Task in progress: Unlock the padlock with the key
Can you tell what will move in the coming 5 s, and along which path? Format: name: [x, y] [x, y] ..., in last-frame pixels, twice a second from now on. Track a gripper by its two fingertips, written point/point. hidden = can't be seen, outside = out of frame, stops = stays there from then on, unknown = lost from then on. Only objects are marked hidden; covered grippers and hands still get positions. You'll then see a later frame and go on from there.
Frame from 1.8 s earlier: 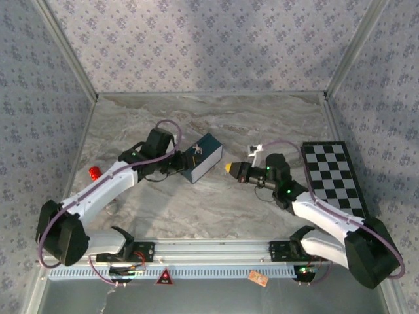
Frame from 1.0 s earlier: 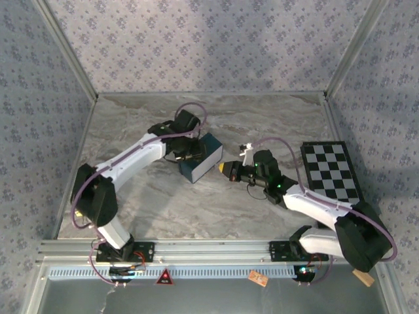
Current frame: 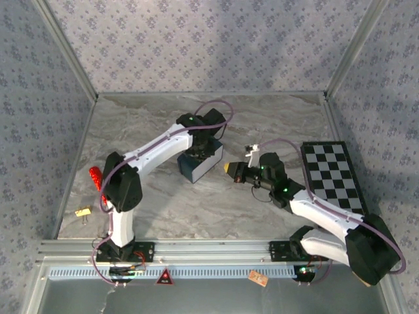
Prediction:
blue Starry Night tin box: [201, 158] [206, 158] [211, 159] stops
robot's left gripper: [198, 155]/[203, 155] [208, 155]/[214, 153] [209, 155]/[216, 153] stops
robot's right gripper: [225, 166]/[226, 166] [214, 170]/[214, 170] [217, 164]/[217, 164] [220, 164]/[221, 164] [219, 165]/[220, 165] [218, 165]/[218, 165] [220, 167]/[220, 167] [219, 165]/[220, 165] stops

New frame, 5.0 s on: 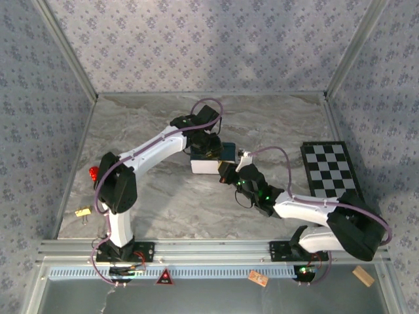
robot's right gripper: [220, 163]/[221, 163] [220, 163]/[221, 163] [221, 163]/[221, 163] [223, 162]/[224, 162] [224, 161]/[224, 161] [224, 159]/[225, 159] [222, 158]/[223, 158] [222, 159]/[222, 159] [220, 159]/[220, 160] [219, 155]/[220, 155] [221, 153]/[221, 154]

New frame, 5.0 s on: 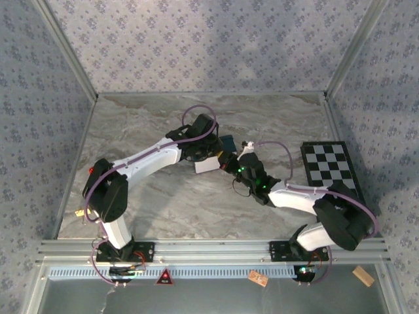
blue Starry Night tin box: [215, 154] [217, 155] [215, 155] [217, 156] [219, 157] [223, 160] [225, 162] [225, 163] [227, 166] [228, 168] [230, 169]
small black padlock: [219, 155] [221, 156] [222, 154] [224, 156] [227, 158] [229, 162] [228, 166] [228, 168] [232, 180] [236, 188] [238, 191]
silver keys on a ring: hidden hidden [217, 146] [219, 147] [220, 148] [224, 151] [225, 154] [225, 156] [234, 179] [240, 192] hidden
robot's left gripper: [214, 150]/[218, 147] [217, 151]/[220, 148] [216, 156]/[218, 155] [200, 158]/[212, 154] [187, 150]/[207, 154] [180, 141]/[203, 144] [185, 162]/[204, 166] [191, 159]/[208, 159] [188, 174]/[203, 174] [192, 187]/[208, 187] [193, 165]/[211, 165]
robot's right gripper: [221, 153]/[221, 154] [224, 155]/[224, 155] [225, 153]/[225, 153] [228, 154]/[228, 154] [231, 158]/[231, 159] [235, 163]/[235, 163] [233, 167]/[233, 167] [232, 169]/[232, 170] [232, 179]/[232, 179] [245, 192]/[245, 193] [246, 194]/[247, 194]

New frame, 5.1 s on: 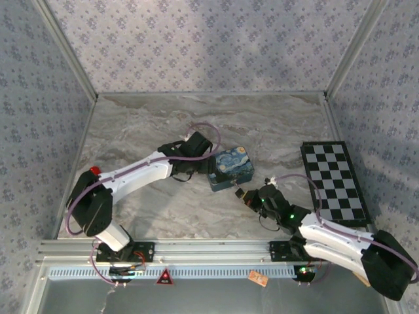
blue Starry Night tin box: [230, 169] [230, 169] [229, 168] [228, 166] [228, 163] [229, 160] [227, 156] [227, 154] stops
small black padlock: [239, 191] [240, 191] [239, 189] [240, 188] hidden hidden [242, 172] [243, 169] [244, 166] [245, 163] [248, 159]
robot's left gripper: [192, 166]/[210, 166] [185, 166]/[204, 166] [180, 167]/[199, 166] [180, 167]/[199, 166] [177, 168]/[196, 166] [179, 166]/[198, 164] [189, 165]/[209, 161] [195, 157]/[215, 154] stops
robot's right gripper: [245, 196]/[246, 196] [243, 194]/[250, 197] [239, 192]/[247, 191] [241, 192]/[244, 191] [244, 186]/[246, 186] [243, 182]/[245, 182] [239, 174]/[241, 175] [243, 168]/[244, 169] [243, 166]/[244, 167] [241, 168]/[242, 169] [244, 160]/[244, 161]

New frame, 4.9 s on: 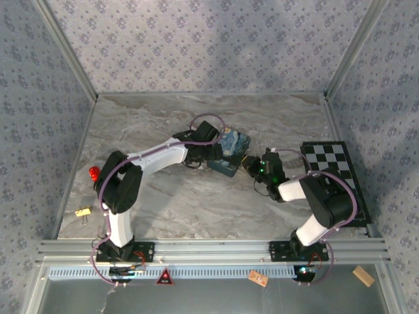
small black padlock: [247, 159] [253, 160] [255, 178] [249, 193] stops
robot's left gripper: [196, 159]/[217, 155] [195, 159]/[216, 155] [181, 156]/[204, 154] [155, 170]/[178, 168] [144, 172]/[167, 167] [136, 173]/[159, 168] [123, 168]/[148, 161] [124, 145]/[150, 140] [106, 155]/[131, 148] [114, 154]/[138, 152] [115, 154]/[138, 151]
robot's right gripper: [244, 160]/[245, 161] [250, 161]/[251, 162] [253, 181]/[254, 182] [247, 198]/[249, 199] [243, 196]/[244, 197] [247, 196]/[255, 201] [260, 189]/[280, 200] [278, 159]/[304, 166] [281, 148]/[309, 149] [285, 153]/[311, 156] [285, 153]/[309, 155]

